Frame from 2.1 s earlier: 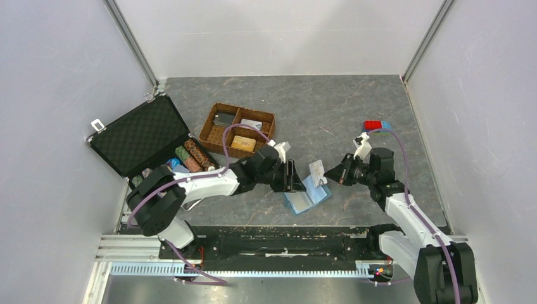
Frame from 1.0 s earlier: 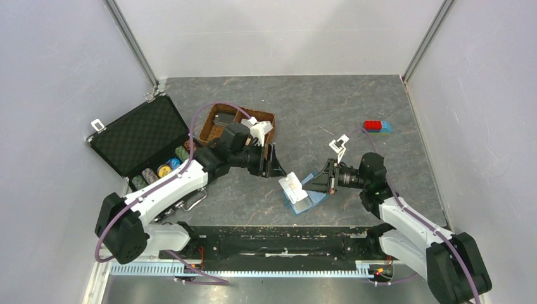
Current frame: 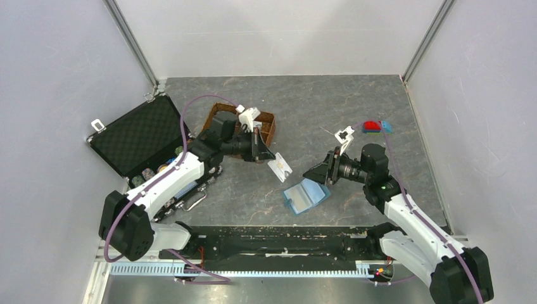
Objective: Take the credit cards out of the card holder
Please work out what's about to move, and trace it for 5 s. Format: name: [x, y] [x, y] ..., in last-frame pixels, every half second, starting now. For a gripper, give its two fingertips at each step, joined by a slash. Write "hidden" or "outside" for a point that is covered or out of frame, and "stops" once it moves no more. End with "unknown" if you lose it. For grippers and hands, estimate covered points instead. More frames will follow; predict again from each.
white credit card: [280, 167] [266, 149] [251, 131] [237, 113] [241, 114] [244, 115] [245, 116] [249, 120] stops
robot's left gripper: [275, 157]/[275, 157] [235, 125]/[235, 125] [230, 120]/[230, 120] [231, 108]/[231, 108] [238, 106]/[238, 106] [240, 108]/[240, 108] [241, 109]/[241, 109] [239, 107]/[240, 106] [238, 105]/[240, 105] [250, 112]/[252, 111] [271, 171]/[275, 172]
robot's right gripper: [303, 174]/[309, 170] [304, 174]/[316, 169] [303, 174]/[316, 170] [304, 173]/[317, 167] [304, 172]/[318, 167] [304, 171]/[318, 166] [304, 171]/[318, 166] [304, 171]/[318, 166] [304, 171]/[318, 166] [304, 171]/[316, 167] [302, 189]/[307, 187]

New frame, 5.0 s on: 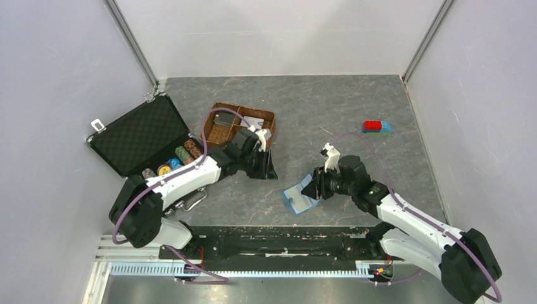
robot's left gripper: [271, 177]/[276, 178] [281, 193]/[288, 193] [274, 197]/[283, 196] [279, 199]/[288, 198] [282, 203]/[284, 203] [281, 206]/[281, 206] [282, 205]/[282, 205] [281, 204]/[281, 204] [278, 205]/[278, 205] [274, 206]/[274, 206] [273, 203]/[276, 202]
robot's right gripper: [302, 191]/[307, 189] [297, 201]/[304, 197] [287, 205]/[292, 202] [285, 205]/[290, 202] [286, 206]/[291, 203] [290, 200]/[302, 194] [294, 201]/[306, 193] [297, 196]/[307, 191] [298, 196]/[313, 188] [307, 192]/[322, 185] [307, 184]/[315, 180]

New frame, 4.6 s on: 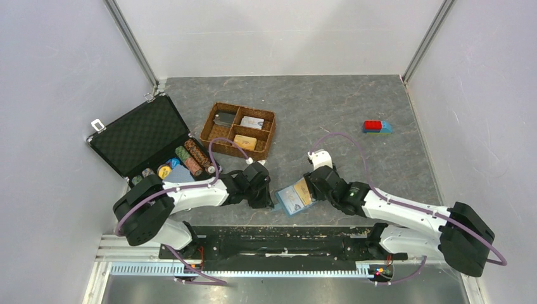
orange credit card: [305, 191] [305, 191] [305, 191] [305, 191] [304, 191] [304, 191] [304, 191] [303, 191] [300, 193] [293, 196] [289, 208]
robot's left gripper: [273, 206]/[273, 206] [276, 198]/[280, 198] [290, 191]/[293, 191] [292, 190]/[296, 190] [294, 189]/[296, 189] [295, 189]/[295, 189] [295, 190]/[298, 189] [298, 189]/[298, 189] [291, 192]/[291, 192] [287, 191]/[287, 191] [283, 204]/[283, 204]
robot's right gripper: [312, 188]/[326, 182] [302, 184]/[309, 181] [309, 191]/[312, 190] [308, 191]/[311, 190] [308, 191]/[311, 190] [309, 191]/[311, 190] [309, 191]/[311, 191] [309, 191]/[311, 191] [310, 191]/[313, 191] [312, 190]/[315, 189] [299, 186]/[301, 182]

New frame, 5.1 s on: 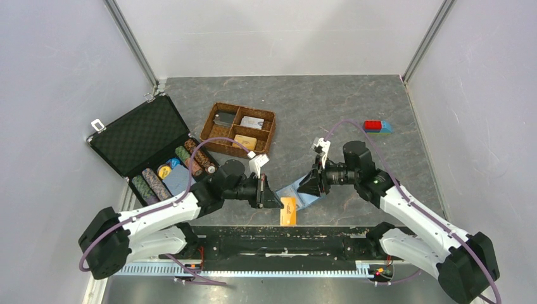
orange credit card: [289, 211] [288, 218] [289, 221] [289, 221] [289, 221] [289, 220] [288, 219] [276, 195] [262, 153] [254, 141] [249, 142]
robot's left gripper: [283, 206]/[283, 206] [283, 212]/[283, 212] [285, 214]/[285, 214] [285, 214]/[285, 214] [285, 214]/[285, 214] [285, 214]/[285, 214] [284, 214]/[284, 214] [243, 162]/[262, 165] [189, 157]/[214, 154] [185, 163]/[209, 159] [220, 165]/[237, 163]
robot's right gripper: [297, 189]/[299, 184] [294, 198]/[293, 193] [289, 207]/[289, 204] [289, 208]/[289, 204] [287, 204]/[287, 201] [289, 205]/[288, 203] [289, 208]/[289, 208] [279, 183]/[279, 183] [271, 141]/[271, 141] [257, 130]/[257, 130] [262, 140]/[262, 141]

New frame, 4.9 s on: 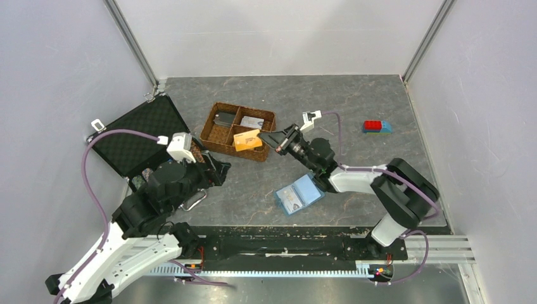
orange credit card: [248, 140] [265, 161] [270, 175] [272, 185] [269, 187] [269, 187] [266, 182] [260, 168] [249, 147] [244, 138] [243, 138]
robot's left gripper: [211, 164]/[229, 163] [244, 163]/[257, 161] [265, 164]/[265, 164] [272, 175]/[272, 175] [269, 178]/[269, 178] [269, 177]/[269, 177] [267, 176]/[268, 177] [229, 157]/[247, 160] [192, 159]/[215, 157] stops
robot's right gripper: [259, 134]/[259, 134] [276, 150]/[276, 150] [280, 163]/[280, 163] [280, 171]/[278, 167] [282, 178]/[281, 175] [285, 181]/[283, 178] [282, 177]/[282, 177] [273, 158]/[273, 158] [255, 130]/[255, 130] [252, 135]/[252, 135] [251, 132]/[251, 132]

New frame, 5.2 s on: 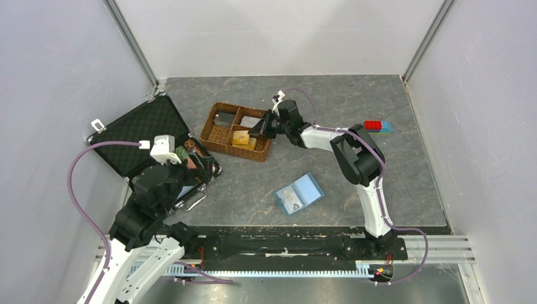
robot's left gripper: [188, 159]/[212, 157] [188, 159]/[212, 157] [189, 159]/[212, 157] [189, 159]/[212, 157] [202, 162]/[224, 162] [235, 184]/[252, 183] [264, 197]/[277, 196] [286, 184]/[294, 184] [287, 195]/[288, 195] [282, 201]/[283, 201] [282, 202]/[284, 202]
robot's right gripper: [250, 132]/[250, 132] [252, 133]/[252, 133] [252, 131]/[253, 132] [254, 132]/[256, 133] [261, 126]/[265, 126] [294, 179]/[300, 177] [297, 192]/[301, 191] [300, 194]/[303, 193] [300, 194]/[302, 193] [296, 195]/[299, 194] [295, 194]/[297, 193]

